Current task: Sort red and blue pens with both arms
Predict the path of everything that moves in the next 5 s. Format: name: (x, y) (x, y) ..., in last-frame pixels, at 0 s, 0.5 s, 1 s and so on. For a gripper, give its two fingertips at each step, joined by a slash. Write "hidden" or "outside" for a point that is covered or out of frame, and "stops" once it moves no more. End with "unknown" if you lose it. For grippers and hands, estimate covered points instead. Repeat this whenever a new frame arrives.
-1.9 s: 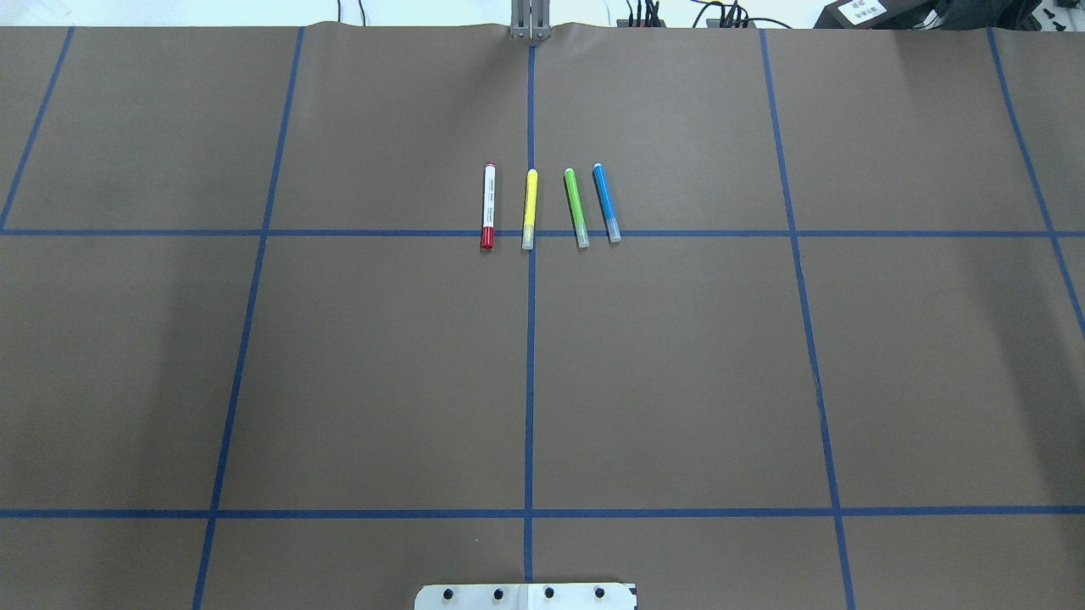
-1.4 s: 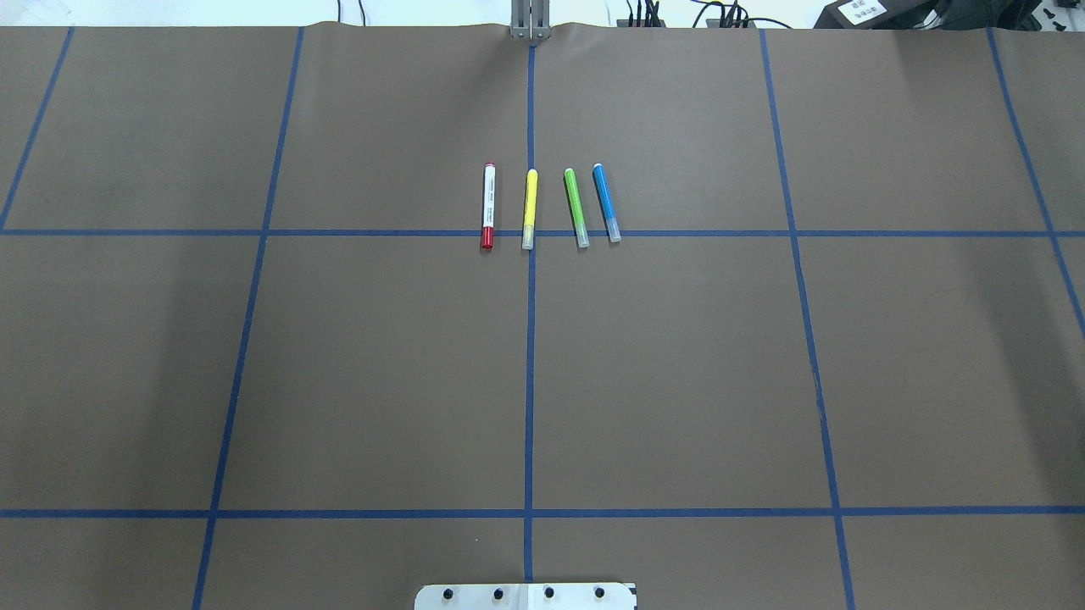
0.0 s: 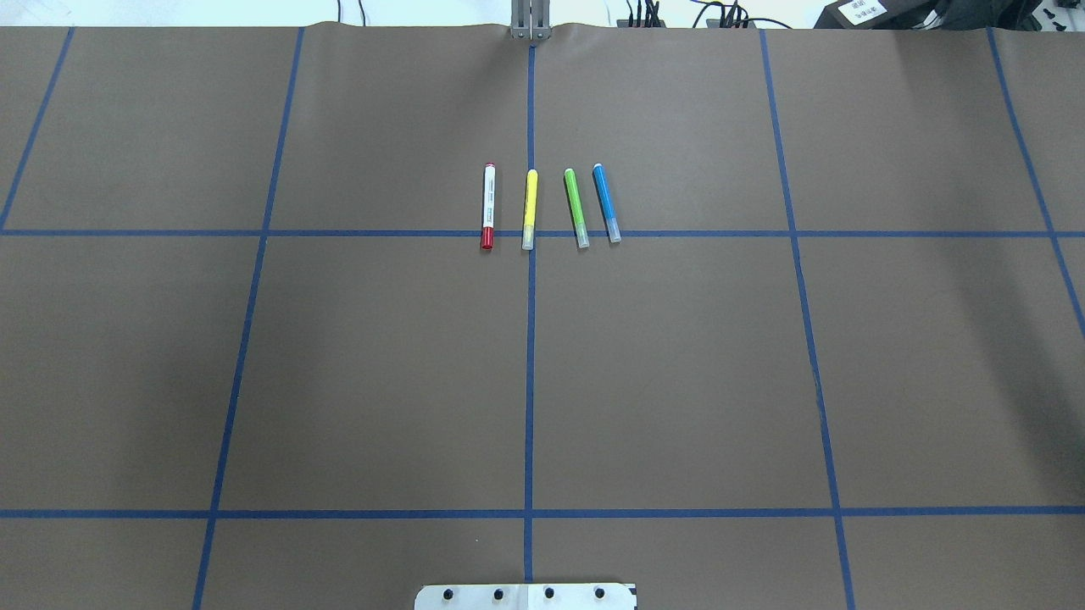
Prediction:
robot's left gripper: outside outside/(16, 126) (140, 122)/(200, 141) (270, 151)/(330, 166) (389, 176)/(451, 186) (437, 193)/(492, 202) (450, 206)/(501, 213) (458, 221)/(500, 225) (465, 230)/(502, 234) (469, 236)/(503, 240) (474, 241)/(501, 244)
robot's right gripper: outside (1062, 182)/outside (952, 182)/(1016, 176) (807, 164)/(868, 162) (738, 158)/(797, 153) (672, 163)/(731, 161) (633, 172)/(693, 170) stops

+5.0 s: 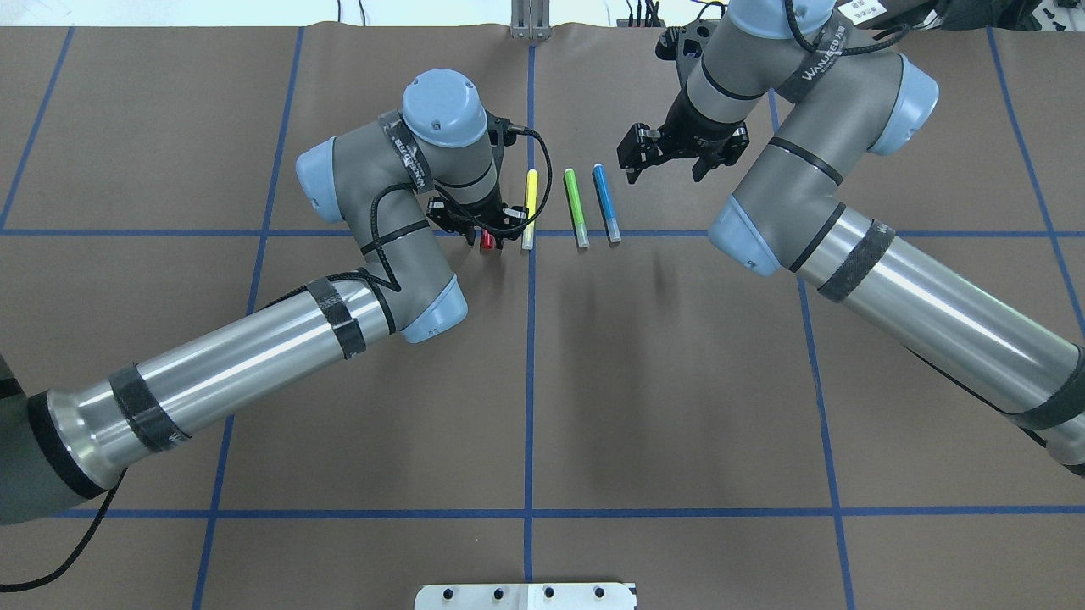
white pen with red cap: (488, 207) (476, 186) (464, 165) (447, 142) (431, 126) (434, 122) (433, 119) (432, 115) (431, 111) (432, 108) (405, 105)
blue pen: (605, 203) (605, 203) (605, 203) (605, 203) (605, 203) (605, 203) (605, 203) (605, 203) (605, 203) (604, 203) (624, 188)
robot's left gripper: (474, 241)/(501, 244) (482, 243)/(496, 245) (475, 219)/(487, 221) (438, 181)/(450, 181) (425, 165)/(437, 165) (427, 163)/(439, 163) (429, 159)/(440, 159) (426, 156)/(438, 156) stops
robot's right gripper: (631, 178)/(691, 176) (631, 177)/(691, 176) (630, 177)/(690, 176) (605, 175)/(666, 173) (580, 196)/(635, 191) (601, 211)/(639, 207) (616, 220)/(644, 215) (605, 229)/(633, 224) (599, 236)/(623, 231) (605, 236)/(619, 234) (601, 224)/(611, 222)

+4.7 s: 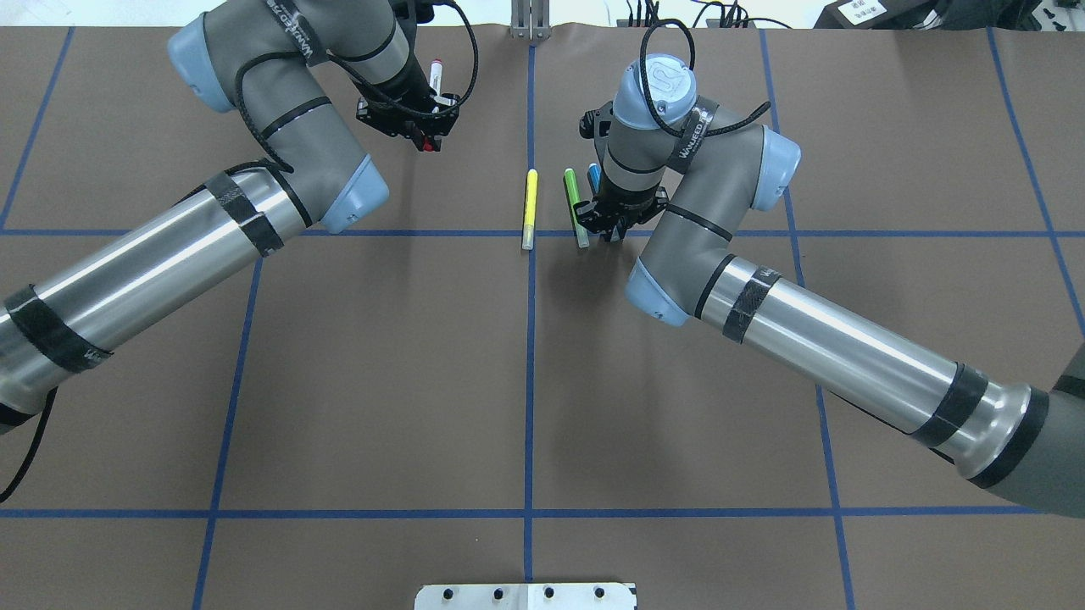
white pen with red cap: (432, 107) (382, 104) (332, 102) (190, 119) (31, 140) hidden hidden hidden hidden hidden hidden
blue pen: (604, 203) (642, 175) (680, 147) (806, 165) (948, 192) hidden hidden hidden hidden hidden hidden
robot's left gripper: (426, 148)/(438, 148) (420, 148)/(432, 147) (340, 145)/(352, 143) (184, 144)/(196, 140) (32, 183)/(44, 177) outside outside outside outside outside outside
robot's right gripper: (607, 235)/(617, 233) (597, 210)/(608, 209) (665, 180)/(677, 180) (796, 212)/(809, 213) (934, 235)/(949, 238) (1044, 297)/(1060, 303) outside outside outside outside outside

